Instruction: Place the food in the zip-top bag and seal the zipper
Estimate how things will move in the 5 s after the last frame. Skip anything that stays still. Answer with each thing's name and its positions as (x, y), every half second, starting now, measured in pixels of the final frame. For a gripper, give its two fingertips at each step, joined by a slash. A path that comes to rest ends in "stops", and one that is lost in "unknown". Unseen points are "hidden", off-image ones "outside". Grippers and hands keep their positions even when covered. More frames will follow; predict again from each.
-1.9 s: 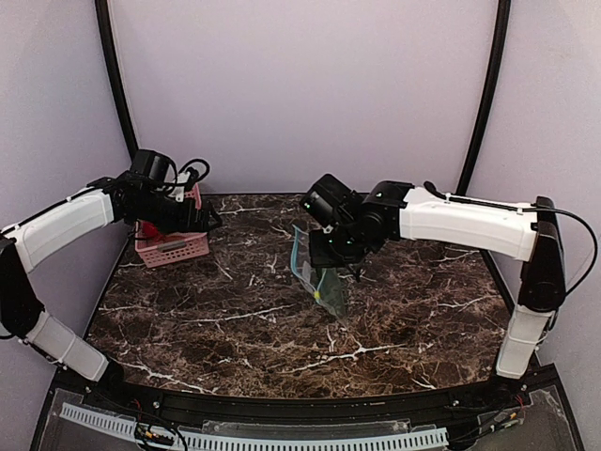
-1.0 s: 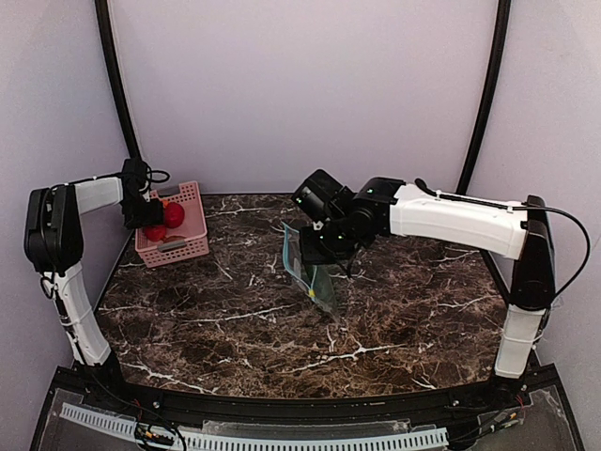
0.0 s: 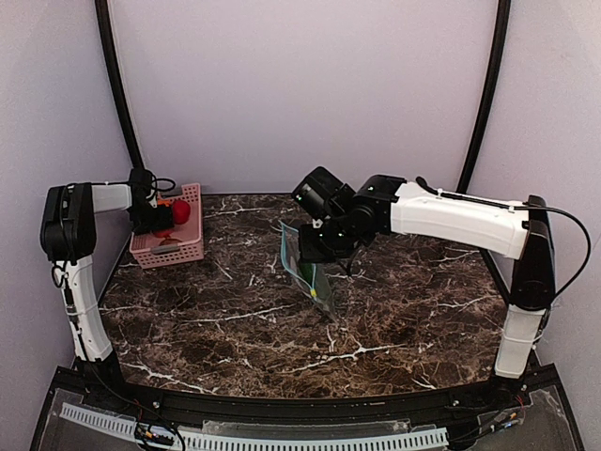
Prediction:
clear zip-top bag with blue zipper: (309, 272) (309, 272) (309, 272) (303, 266) (301, 267) (298, 268) (301, 276) (307, 287) (296, 291) (288, 289) (284, 285)
red pomegranate: (161, 226) (161, 226) (158, 213) (176, 186) (236, 224) (272, 238) (283, 246) (278, 262) (283, 276) (284, 282) (283, 285)
green vegetable: (315, 276) (315, 276) (316, 276) (305, 270) (301, 270) (300, 276) (311, 286) (319, 292) (308, 304) (301, 307) (298, 299)
left gripper: (158, 232)/(173, 224) (158, 231)/(173, 224) (162, 214)/(168, 205) (184, 191)/(182, 181) (248, 232)/(243, 222) (283, 244)/(279, 235) (293, 252)/(289, 242) (286, 270)/(285, 255) (286, 268)/(285, 247) (281, 263)/(280, 248) (261, 264)/(259, 255)
right gripper: (311, 266)/(315, 266) (311, 266)/(315, 266) (310, 267)/(314, 267) (308, 263)/(311, 263) (307, 265)/(311, 265) (306, 266)/(310, 266) (303, 268)/(307, 268) (295, 273)/(299, 273) stops

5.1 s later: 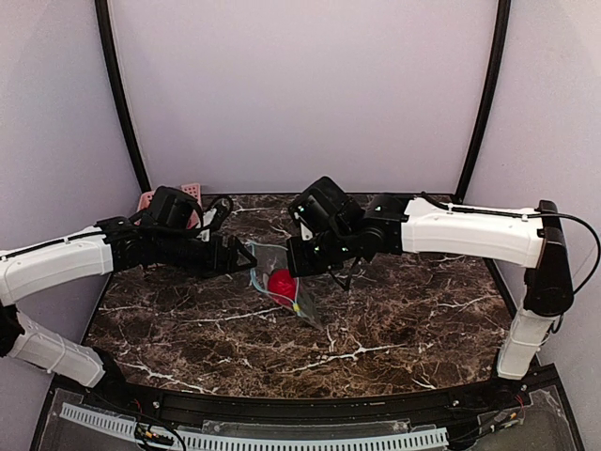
clear zip-top bag with blue zipper: (284, 284) (285, 284) (284, 283) (282, 284) (281, 285) (281, 286) (281, 287) (281, 287) (281, 287) (290, 286) (297, 286)
brown potato: hidden hidden (170, 245) (169, 244) (166, 239) (163, 230) (160, 221) (191, 206) (248, 261) (275, 287) (277, 287)
green vegetable: (297, 297) (297, 298) (295, 297) (293, 295) (292, 297) (293, 298) (294, 299) (293, 299) (293, 302) (306, 299) (316, 297)
left gripper: (255, 265)/(254, 256) (197, 232)/(196, 221) (173, 232)/(180, 220) (166, 243)/(183, 233) (163, 242)/(181, 233) (163, 231)/(177, 222) (163, 220)/(173, 211) (201, 205)/(199, 196) (263, 263)/(261, 253) (291, 290)/(290, 279) (290, 288)/(290, 276)
right gripper: (295, 277)/(299, 277) (295, 277)/(299, 277) (295, 277)/(298, 277) (292, 277)/(296, 277) (291, 278)/(295, 278) (291, 279)/(294, 279) (290, 280)/(294, 280) (290, 278)/(294, 278) (288, 273)/(291, 274) (284, 267)/(286, 269) (281, 263)/(283, 266)

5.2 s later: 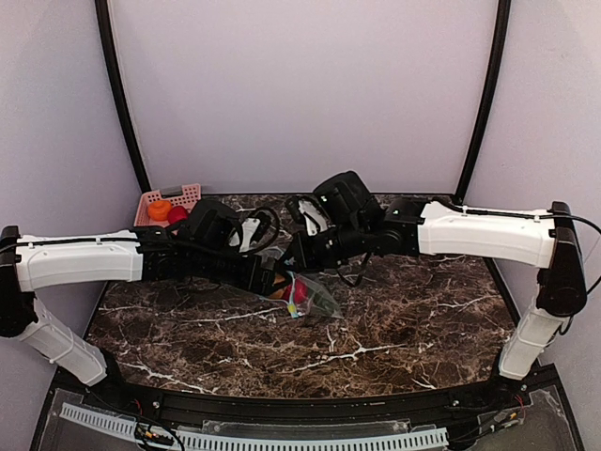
clear zip-top bag with blue zipper: (298, 287) (294, 283) (271, 288) (271, 294) stops
red pomegranate: (294, 290) (288, 284) (266, 285) (268, 294) (271, 298) (271, 298) (272, 299) (273, 301) stops
brown potato: (275, 285) (271, 278) (265, 261) (265, 259) (261, 266) (255, 274) (252, 281) (252, 282) (253, 283) (254, 281) (257, 279)
green vegetable: (318, 299) (314, 298) (279, 309) (278, 319) (284, 320) (289, 319) (292, 318) (293, 319) (294, 320) (294, 320) (284, 323)
left gripper: (286, 285)/(286, 273) (283, 278)/(283, 268) (275, 262)/(273, 251) (275, 260)/(273, 249) (267, 265)/(266, 254) (255, 269)/(256, 258) (245, 276)/(246, 267) (237, 288)/(238, 281) (235, 297)/(235, 293) (241, 298)/(241, 294) (249, 286)/(248, 283)
right gripper: (280, 262)/(282, 265) (277, 257)/(279, 260) (274, 266)/(276, 269) (272, 272)/(274, 274) (271, 273)/(273, 276) (271, 273)/(273, 276) (272, 274)/(273, 276) (272, 274)/(274, 277) (272, 274)/(274, 277) (272, 274)/(274, 277) (281, 271)/(283, 274)

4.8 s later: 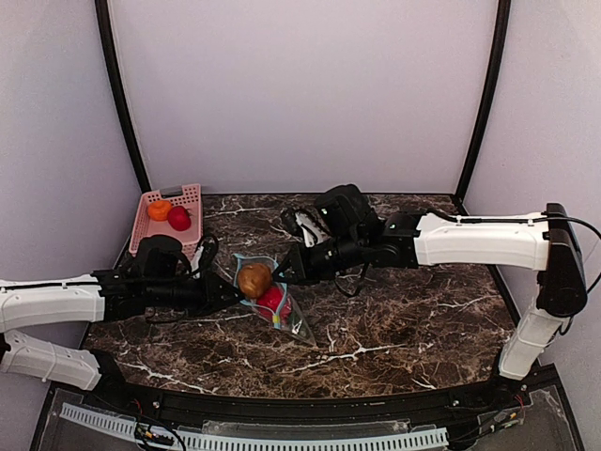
clear zip-top bag with blue zipper: (273, 297) (270, 289) (286, 293) (275, 293) (274, 293) (273, 293) (272, 292) (275, 295) (279, 299) (285, 307) (286, 311)
red pomegranate: (272, 301) (270, 309) (290, 312) (275, 311) (275, 310) (274, 310) (273, 309) (279, 310) (285, 310) (287, 316) (286, 320)
brown potato: (254, 280) (259, 277) (276, 285) (266, 282) (266, 281) (266, 281) (265, 283) (267, 289) (269, 295) (270, 302) (270, 305)
green vegetable: (294, 320) (272, 327) (295, 329) (277, 331) (276, 330) (276, 330) (278, 329) (287, 330) (298, 331) (302, 337) (300, 340)
left gripper: (244, 298)/(243, 295) (254, 273)/(254, 269) (264, 283)/(263, 280) (262, 275)/(261, 272) (261, 273)/(260, 270) (261, 272)/(260, 270) (260, 272)/(259, 270) (255, 273)/(254, 259) (251, 274)/(248, 246) (274, 294)/(276, 264) (288, 301)/(293, 278)
right gripper: (272, 274)/(274, 277) (292, 268)/(294, 271) (302, 271)/(304, 274) (300, 266)/(306, 275) (305, 315)/(312, 324) (295, 314)/(300, 322) (297, 308)/(300, 313) (296, 303)/(298, 307) (293, 298)/(295, 302) stops

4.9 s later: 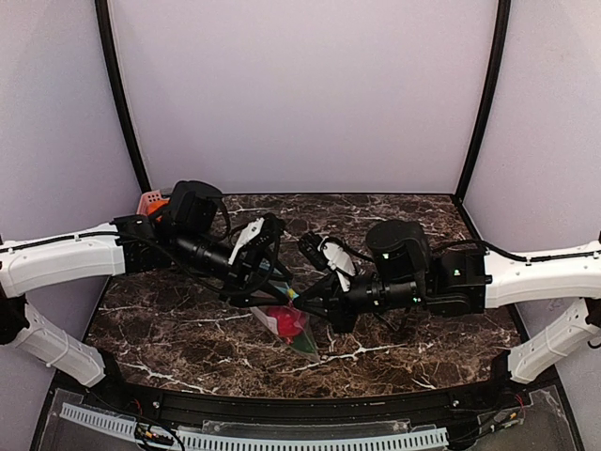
clear zip-top bag with blue zipper: (286, 311) (285, 312) (282, 312) (277, 313) (273, 313) (275, 311) (277, 308) (280, 305) (274, 307) stops
red pomegranate: (286, 319) (285, 320) (285, 319) (285, 318) (285, 316) (288, 313) (291, 309) (295, 306) (284, 309) (280, 310) (279, 311)
brown potato: (270, 304) (269, 305) (264, 306) (257, 308) (251, 309) (253, 311) (258, 313) (262, 314) (252, 312) stops
green vegetable: (300, 340) (298, 342) (301, 338) (305, 334) (308, 330) (312, 324) (315, 318) (318, 312) (305, 322) (302, 326) (302, 326)
left gripper: (287, 302)/(292, 277) (290, 300)/(297, 281) (291, 298)/(297, 284) (292, 296)/(296, 287) (294, 294)/(296, 290) (287, 291)/(289, 287) (280, 288)/(282, 284) (272, 285)/(274, 281) (267, 288)/(266, 259) (265, 288)/(265, 263) (257, 284)/(255, 264)
right gripper: (292, 301)/(294, 304) (292, 301)/(294, 304) (294, 300)/(296, 304) (297, 299)/(299, 303) (299, 298)/(301, 302) (304, 291)/(306, 294) (310, 282)/(312, 286) (316, 273)/(318, 277) (308, 278)/(309, 281) (303, 280)/(304, 284) (303, 281)/(304, 284)

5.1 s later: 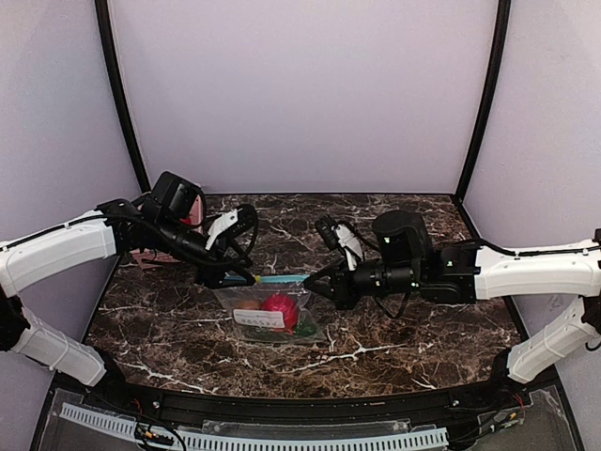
clear zip-top bag with blue zipper: (269, 308) (269, 308) (269, 308) (269, 308) (269, 304) (272, 298) (281, 295) (292, 294) (300, 294) (308, 293) (312, 293)
red pomegranate: (279, 311) (279, 310) (278, 309) (280, 309) (282, 304) (288, 298) (298, 294) (308, 291) (315, 292) (322, 292) (329, 293)
brown potato: (248, 311) (248, 310) (247, 310) (248, 310) (250, 310) (255, 309) (265, 306) (276, 303) (283, 303) (289, 302) (297, 301)
green vegetable: (301, 326) (302, 325) (301, 324) (302, 323) (305, 314) (310, 301) (315, 297) (320, 299) (326, 300) (333, 300) (337, 302)
left gripper: (254, 283)/(253, 264) (258, 283)/(258, 273) (260, 283)/(261, 278) stops
right gripper: (303, 281)/(304, 285) (302, 280)/(303, 284) (302, 281)/(303, 285) (304, 280)/(305, 284) (306, 273)/(308, 277) (315, 263)/(317, 267) (328, 259)/(330, 262) (340, 258)/(342, 261) (347, 259)/(349, 263) (353, 260)/(355, 264) (356, 262)/(358, 266)

